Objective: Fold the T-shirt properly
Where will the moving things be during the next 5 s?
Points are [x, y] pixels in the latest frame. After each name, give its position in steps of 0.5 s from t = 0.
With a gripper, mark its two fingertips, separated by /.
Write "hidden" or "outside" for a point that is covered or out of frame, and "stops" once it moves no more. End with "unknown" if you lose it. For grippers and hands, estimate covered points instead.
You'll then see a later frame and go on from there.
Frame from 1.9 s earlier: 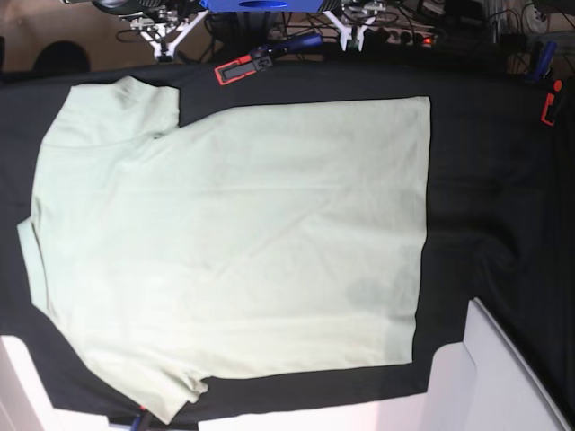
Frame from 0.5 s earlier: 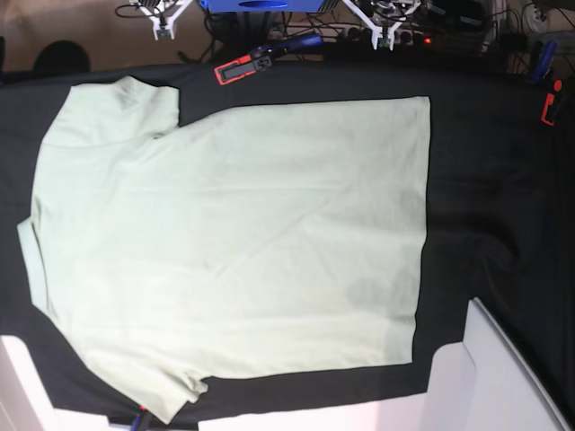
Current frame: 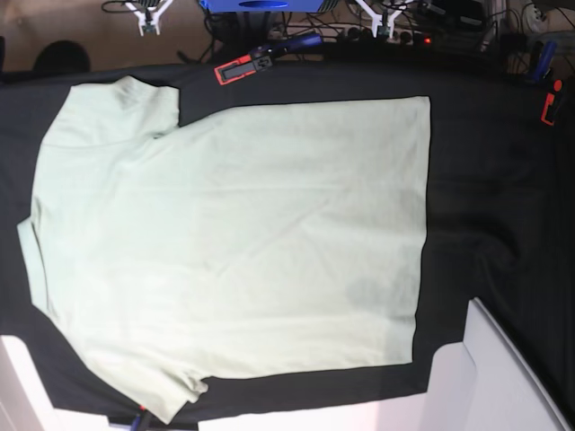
robot's left gripper: outside [401, 3]/[383, 1] [450, 19]/[449, 19] [483, 72]/[482, 72] [489, 112]/[488, 112] [491, 112]/[490, 113] [492, 111]/[491, 111] [488, 98]/[488, 98] [500, 94]/[469, 98] [465, 100]/[431, 106] [442, 97]/[411, 104]
robot's right gripper: outside outside [109, 2]/[108, 2] [53, 62]/[52, 62] [73, 131]/[73, 131] [76, 106]/[62, 90] [78, 100]/[67, 83] [91, 112]/[79, 95] [100, 101]/[100, 101] [99, 102]/[98, 101] [94, 102]/[94, 101]

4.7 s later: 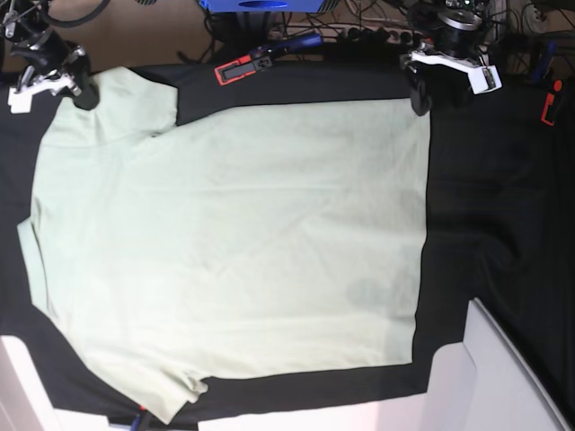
pale green T-shirt: [225, 240] [225, 240] [225, 240] [226, 238] [231, 230] [235, 226] [235, 229] [234, 239] [232, 254] [232, 260] [232, 263]
robot's left gripper: [449, 102]/[416, 108] [440, 102]/[409, 110] [414, 114]/[383, 120] [396, 111]/[395, 111] [424, 100]/[423, 100] [427, 99]/[426, 99] [427, 113]/[426, 114] [435, 128]/[434, 128] [436, 156]/[435, 157] [436, 180]/[434, 181] [449, 189]/[448, 189]
robot's right gripper: [94, 102]/[94, 101] [94, 102]/[94, 101] [94, 102]/[94, 101] [94, 102]/[94, 101] [86, 97]/[85, 96] [87, 103]/[86, 103] [82, 122]/[81, 122] [73, 148]/[73, 147] [63, 172]/[62, 172] [59, 186]/[59, 185] [69, 200]/[68, 200]

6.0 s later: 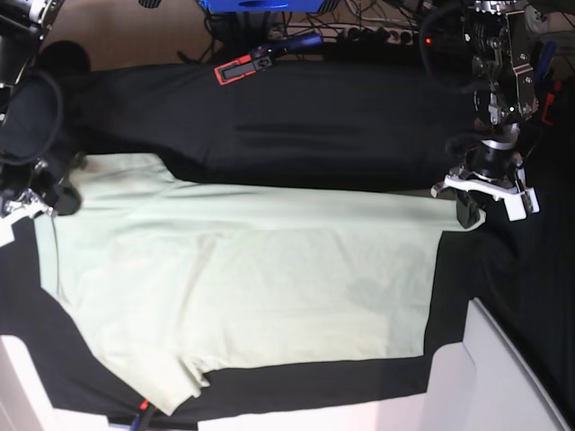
pale green T-shirt: [233, 272] [234, 256] [235, 240] [235, 235] [234, 238] [232, 242] [230, 255] [229, 269] stops
robot's left gripper: [463, 218]/[462, 219] [464, 193]/[462, 193] [462, 159]/[461, 159] [462, 153]/[461, 153] [461, 149]/[459, 149] [458, 178]/[457, 179] [449, 208]/[447, 208] [440, 211]/[439, 211] [424, 224]/[422, 225] [467, 242]/[437, 255] [459, 171]/[446, 175]
robot's right gripper: [75, 206]/[74, 206] [52, 156]/[51, 155] [63, 129]/[63, 128] [76, 101]/[75, 101] [70, 90]/[70, 89] [63, 139]/[63, 138] [76, 179]/[75, 178] [72, 215]/[72, 215] [89, 225]/[89, 224] [75, 274]/[51, 258] [51, 166]/[39, 139]

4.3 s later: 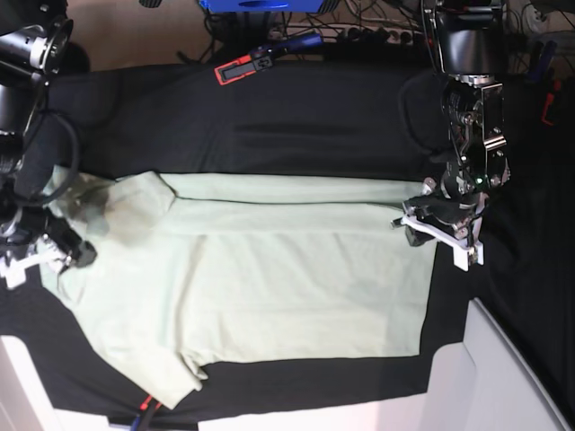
robot's left gripper: [427, 229]/[408, 235] [465, 200]/[448, 205] [451, 155]/[437, 159] [449, 150]/[416, 159] stops
robot's right gripper: [93, 254]/[72, 232] [52, 189]/[37, 164] [66, 169]/[57, 143] [67, 193]/[59, 167] [61, 181]/[57, 171] [61, 178]/[61, 178] [55, 188]/[55, 188] [47, 186]/[47, 185] [40, 187]/[40, 187] [46, 185]/[44, 182] [48, 176]/[41, 149]

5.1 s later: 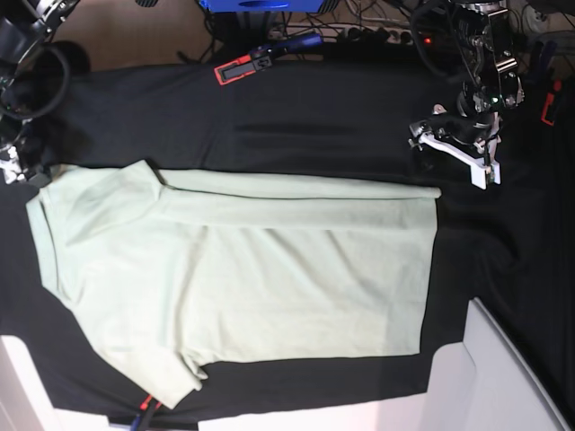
pale green T-shirt: [224, 271] [224, 271] [224, 271] [224, 271] [224, 271] [224, 271] [226, 270] [230, 266] [232, 257] [234, 234] [235, 217]
robot's left gripper: [451, 150]/[418, 159] [450, 150]/[416, 159] [450, 162]/[417, 171] [436, 175]/[394, 191] [441, 181]/[406, 205] [436, 186]/[402, 209] [418, 187]/[414, 190] [424, 173]/[423, 174] [426, 157]/[425, 158] [435, 132]/[433, 133] [445, 112]/[444, 113]
robot's right gripper: [51, 178]/[44, 152] [65, 200]/[59, 173] [73, 182]/[73, 180] [74, 182]/[73, 181] [74, 182]/[74, 181] [74, 182]/[74, 181] [75, 180]/[74, 178] [74, 174]/[74, 173] [65, 167]/[64, 166] [67, 134]/[67, 133] [65, 112]/[65, 111]

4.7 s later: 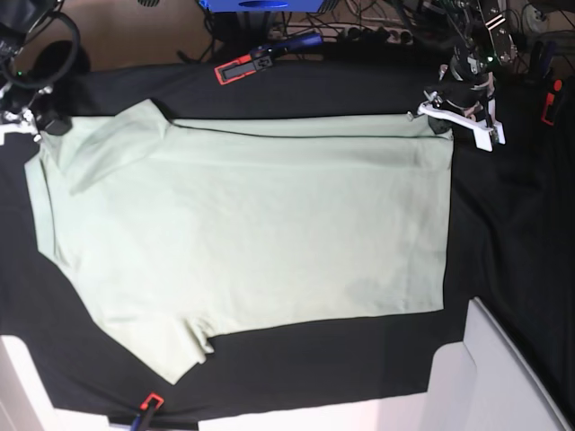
pale green T-shirt: [234, 228] [236, 212] [237, 195] stops
robot's left gripper: [435, 123]/[434, 123] [444, 105]/[443, 105] [445, 88]/[444, 88] [445, 84]/[444, 85] [504, 62]/[469, 80] [520, 67]/[483, 85] stops
robot's right gripper: [66, 129]/[66, 128] [61, 103]/[61, 102] [63, 99]/[62, 98] [63, 100]/[63, 99] [61, 93]/[53, 74] [95, 117]/[82, 100] [106, 105]/[95, 88] [122, 106]/[115, 96] [128, 101]/[128, 101] [127, 125]/[126, 125] [105, 117]/[91, 101]

